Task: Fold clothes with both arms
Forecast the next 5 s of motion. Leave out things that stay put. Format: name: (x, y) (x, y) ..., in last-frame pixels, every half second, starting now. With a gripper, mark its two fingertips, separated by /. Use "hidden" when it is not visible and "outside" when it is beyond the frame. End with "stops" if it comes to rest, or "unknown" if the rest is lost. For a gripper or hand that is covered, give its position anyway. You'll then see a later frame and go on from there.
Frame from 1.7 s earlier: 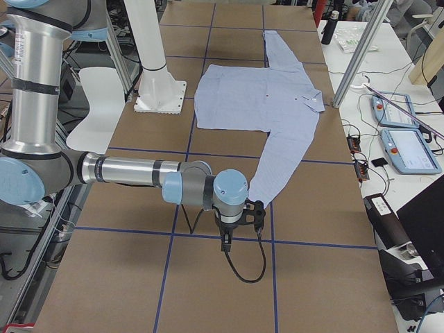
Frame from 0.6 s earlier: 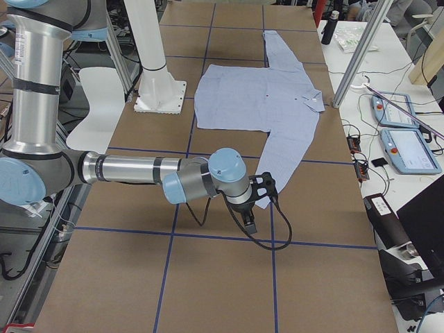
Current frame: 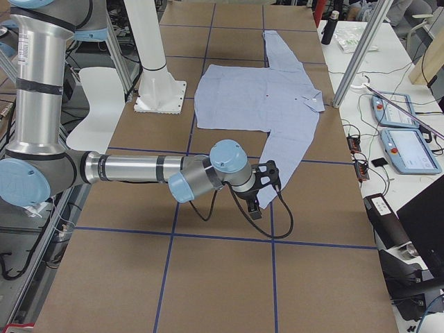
light blue shirt: (264, 108) (264, 108) (264, 108) (264, 108) (264, 107) (264, 107) (264, 107) (264, 105) (264, 103) (262, 99) (261, 95)
robot's right gripper: (253, 190)/(258, 214) (255, 180)/(256, 201) (258, 180)/(256, 198) (256, 186)/(253, 200) (255, 192)/(251, 204) (255, 188)/(252, 200) (255, 181)/(253, 189) (258, 173)/(258, 174) (275, 132)/(275, 132) (286, 92)/(286, 92) (297, 66)/(297, 66)

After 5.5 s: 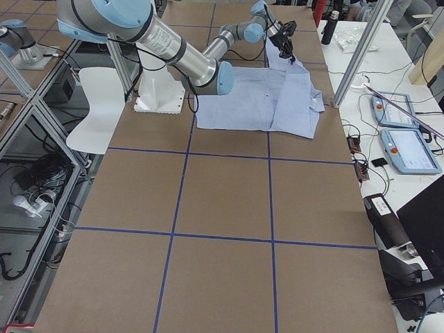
robot's left gripper: outside outside outside outside outside (275, 1)/(270, 8) (272, 15)/(268, 22) (267, 23)/(263, 30) (264, 25)/(260, 31) (267, 28)/(264, 33) (268, 29)/(265, 34)
robot's right gripper: (294, 61)/(294, 61) (290, 55)/(288, 58) (290, 40)/(285, 49) (295, 36)/(291, 45) (294, 60)/(294, 72) (271, 96)/(274, 111) (256, 130)/(259, 148) (252, 137)/(256, 156) stops

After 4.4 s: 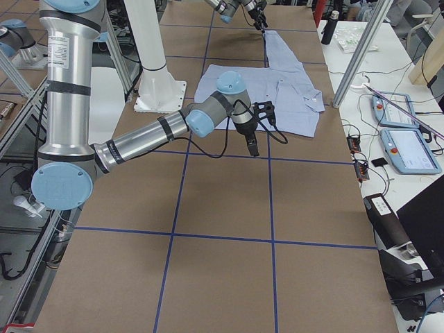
robot's left gripper: (266, 27)/(263, 33) (268, 29)/(265, 34) (267, 29)/(264, 34) (267, 29)/(264, 34) (267, 30)/(264, 35) (265, 31)/(263, 36) (263, 33)/(263, 35) (263, 35)/(263, 35) (275, 30)/(275, 30) (285, 20)/(285, 20) (288, 46)/(288, 46)

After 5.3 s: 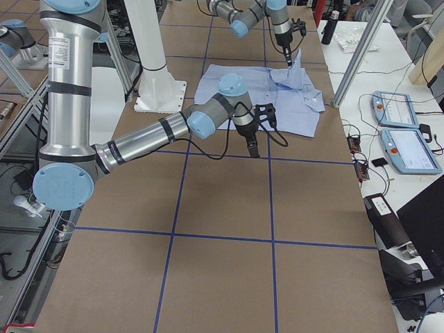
robot's left gripper: (289, 67)/(289, 67) (275, 97)/(275, 97) (275, 104)/(275, 106) (282, 93)/(283, 102) (275, 77)/(273, 85) (254, 49)/(250, 55) (234, 47)/(231, 52) (224, 56)/(222, 61) (219, 63)/(218, 66) (217, 64)/(215, 68) (216, 65)/(215, 68)
robot's right gripper: (254, 138)/(257, 157) (254, 139)/(257, 157) (254, 139)/(257, 157) (254, 139)/(257, 157) (256, 126)/(256, 145) (238, 106)/(235, 123) (214, 104)/(209, 118) (208, 103)/(203, 118) stops

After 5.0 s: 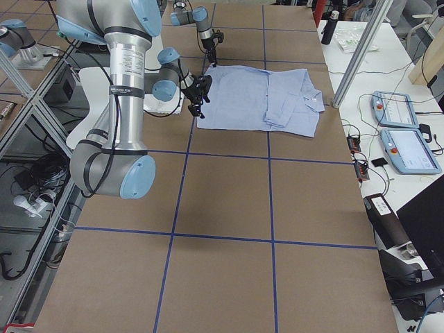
robot's right gripper: (208, 103)/(203, 118) (209, 104)/(204, 118) (209, 104)/(204, 118) (209, 104)/(204, 119) (209, 105)/(204, 119) (210, 107)/(205, 121) (210, 112)/(205, 126) (207, 119)/(204, 125) (203, 121)/(200, 126) (201, 122)/(199, 127) (200, 123)/(197, 128)

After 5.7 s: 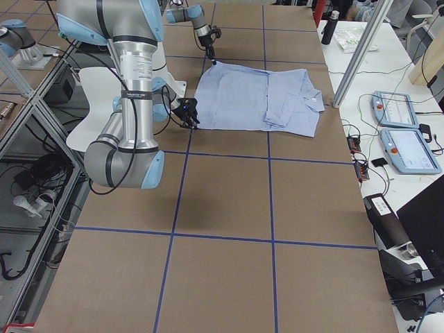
light blue shirt: (259, 99) (259, 99) (259, 99) (258, 98) (252, 97) (246, 95) (251, 96) (259, 98) stops
robot's left gripper: (215, 65)/(215, 65) (215, 65)/(215, 65) (215, 65)/(215, 65) (214, 62)/(214, 62) (202, 40)/(202, 40) (207, 34)/(207, 34) (244, 43)/(244, 43) (266, 36)/(266, 36) (273, 43)/(273, 44) (274, 47)/(274, 47) (275, 50)/(275, 50)
robot's right gripper: (199, 124)/(196, 129) (199, 123)/(197, 127) (199, 126)/(199, 126) (199, 116)/(199, 116) (191, 89)/(191, 89) (197, 82)/(197, 82) (230, 90)/(230, 90) (259, 90)/(259, 90) (267, 93)/(267, 93) (271, 90)/(270, 92) (264, 91)/(262, 101)

